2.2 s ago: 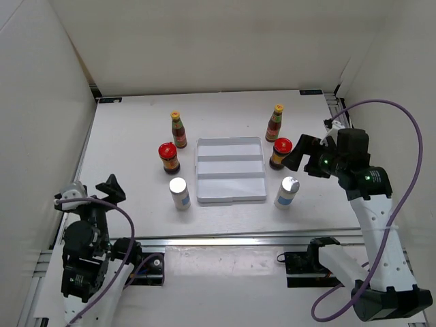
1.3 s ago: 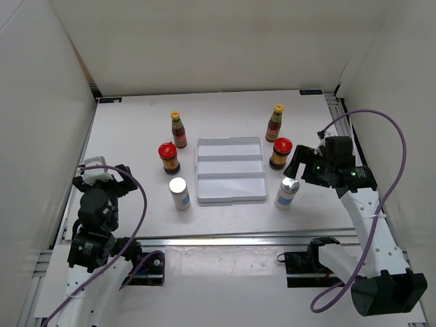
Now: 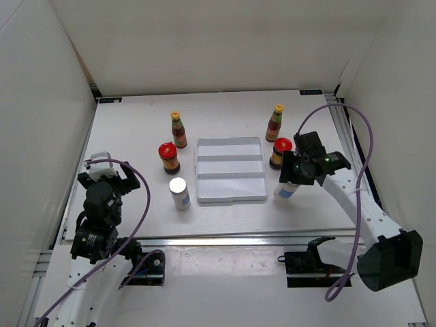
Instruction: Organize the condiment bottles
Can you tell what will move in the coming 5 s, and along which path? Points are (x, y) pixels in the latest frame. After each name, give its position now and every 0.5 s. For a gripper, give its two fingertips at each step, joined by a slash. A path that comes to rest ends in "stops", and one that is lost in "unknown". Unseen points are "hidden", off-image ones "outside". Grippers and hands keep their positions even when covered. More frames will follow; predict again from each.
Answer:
silver-capped shaker with blue label: (288, 185) (271, 173) (258, 177) (251, 175) (247, 176) (248, 176) (248, 176) (250, 175) (255, 173) (259, 177) (261, 177)
robot's left gripper: (103, 173)/(129, 167) (103, 173)/(129, 167) (104, 173)/(130, 167) (108, 172)/(135, 167) stops
robot's right gripper: (280, 180)/(296, 181) (253, 170)/(269, 168) (249, 170)/(266, 167) (247, 166)/(271, 162) (238, 161)/(261, 156) (238, 160)/(258, 156) (240, 162)/(254, 160) (247, 157)/(262, 154) (249, 160)/(264, 157) (254, 164)/(269, 160) (254, 167)/(272, 162)

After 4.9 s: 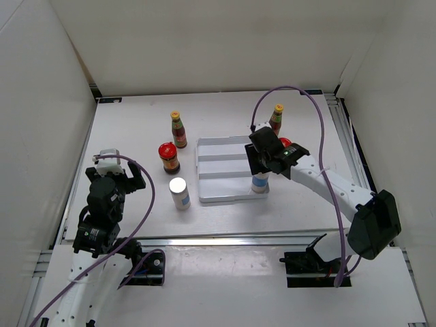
silver-capped shaker with blue label: (180, 193) (180, 193) (180, 193) (180, 193) (180, 193) (179, 193) (201, 170) (207, 176) stops
robot's left gripper: (111, 171)/(138, 167) (116, 170)/(142, 167) (153, 164)/(174, 165) (168, 178)/(187, 180) (170, 188)/(191, 190) (170, 188)/(186, 190) (190, 159)/(207, 163) (199, 167)/(215, 170) (200, 170)/(217, 174) (196, 156)/(219, 161) (139, 163)/(165, 165)
robot's right gripper: (255, 167)/(270, 162) (256, 154)/(282, 149) (261, 148)/(288, 144) (260, 154)/(286, 150) (260, 154)/(286, 150) (261, 156)/(288, 151) (264, 157)/(291, 153) (268, 157)/(296, 153) (272, 158)/(300, 154) (284, 153)/(313, 155) (281, 139)/(305, 143)

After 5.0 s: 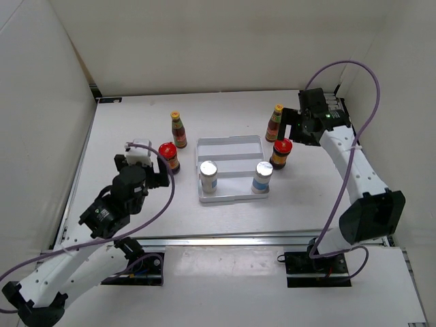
red-lidded sauce jar: (280, 153) (280, 153) (279, 151) (277, 146) (277, 146) (277, 146) (277, 145) (265, 139) (254, 151) (253, 155) (253, 155)
robot's left gripper: (139, 163)/(165, 165) (136, 170)/(162, 172) (133, 169)/(159, 171) (132, 169)/(158, 170) (131, 169)/(158, 170) (131, 169)/(158, 170) (132, 169)/(158, 170) (132, 169)/(159, 170) (133, 169)/(159, 170) (134, 169)/(160, 171) (152, 153)/(177, 155)
robot's right gripper: (281, 139)/(305, 143) (272, 145)/(296, 147) (275, 153)/(288, 155) (281, 139)/(281, 139) (270, 137)/(295, 137) (271, 145)/(293, 146) (273, 145)/(290, 146) (260, 139)/(277, 137) (250, 154)/(266, 151) (246, 154)/(268, 150) (256, 125)/(281, 121)

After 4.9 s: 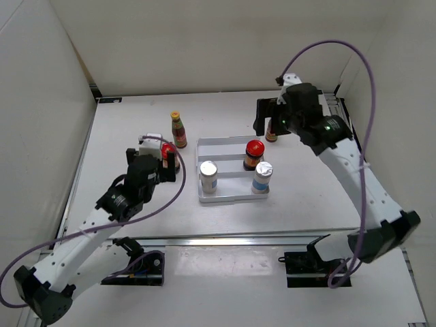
red-lidded sauce jar: (169, 158) (169, 158) (171, 158) (175, 152) (188, 139) (205, 147) (207, 155) stops
robot's left gripper: (146, 161)/(171, 163) (154, 147)/(176, 147) (161, 148)/(180, 148) (165, 147)/(182, 148) (179, 124)/(196, 126) (200, 139)/(217, 143) (200, 146)/(216, 150) (192, 130)/(214, 135) (137, 145)/(164, 147) (123, 166)/(149, 164) (124, 165)/(150, 163)
robot's right gripper: (255, 125)/(280, 122) (257, 149)/(281, 144) (258, 156)/(281, 151) (259, 160)/(282, 155) (260, 161)/(283, 156) (260, 163)/(284, 158) (261, 165)/(284, 160) (263, 163)/(286, 158) (263, 133)/(288, 130) (265, 119)/(288, 118) (263, 118)/(285, 117)

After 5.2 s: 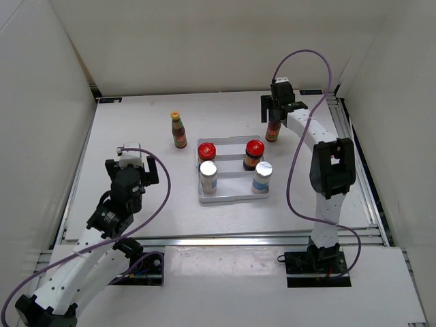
yellow-capped sauce bottle: (275, 123) (270, 119) (263, 115) (255, 126) (252, 134) stops
yellow-capped sauce bottle: (178, 130) (178, 130) (178, 130) (178, 130) (178, 130) (178, 130) (178, 130) (178, 130) (179, 129) (184, 120) (200, 118)
robot's left gripper: (124, 165)/(150, 163) (124, 165)/(150, 163) (125, 165)/(151, 163) (125, 165)/(151, 163) (125, 165)/(151, 164) (128, 165)/(154, 164) (156, 154)/(179, 158) (170, 115)/(192, 117) (175, 119)/(185, 120) (178, 106)/(189, 107) (197, 106)/(208, 108)
robot's right gripper: (268, 118)/(286, 117) (274, 117)/(284, 117) (259, 109)/(271, 107) (248, 120)/(259, 118) (245, 131)/(256, 128) (245, 120)/(268, 115) (283, 130)/(311, 126) (288, 162)/(313, 153) (289, 171)/(313, 161) (288, 175)/(312, 165) (286, 181)/(309, 170)

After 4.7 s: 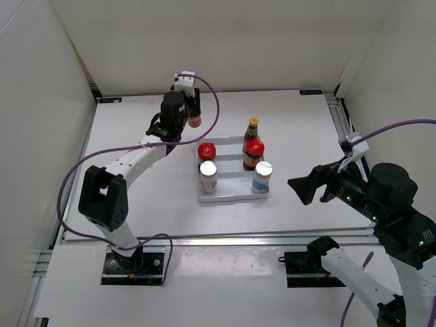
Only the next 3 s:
yellow-capped sauce bottle: (193, 109) (204, 125) (208, 135) stops
robot's left gripper: (186, 96)/(198, 98) (201, 113)/(211, 115) (204, 120)/(214, 122) (200, 121)/(220, 125) (187, 93)/(211, 97) (117, 115)/(148, 114) (117, 175)/(144, 175)
robot's right gripper: (289, 179)/(312, 168) (285, 181)/(307, 171) (284, 181)/(307, 171) (284, 180)/(307, 170) (285, 176)/(310, 170) (277, 170)/(302, 166) (275, 165)/(300, 163)

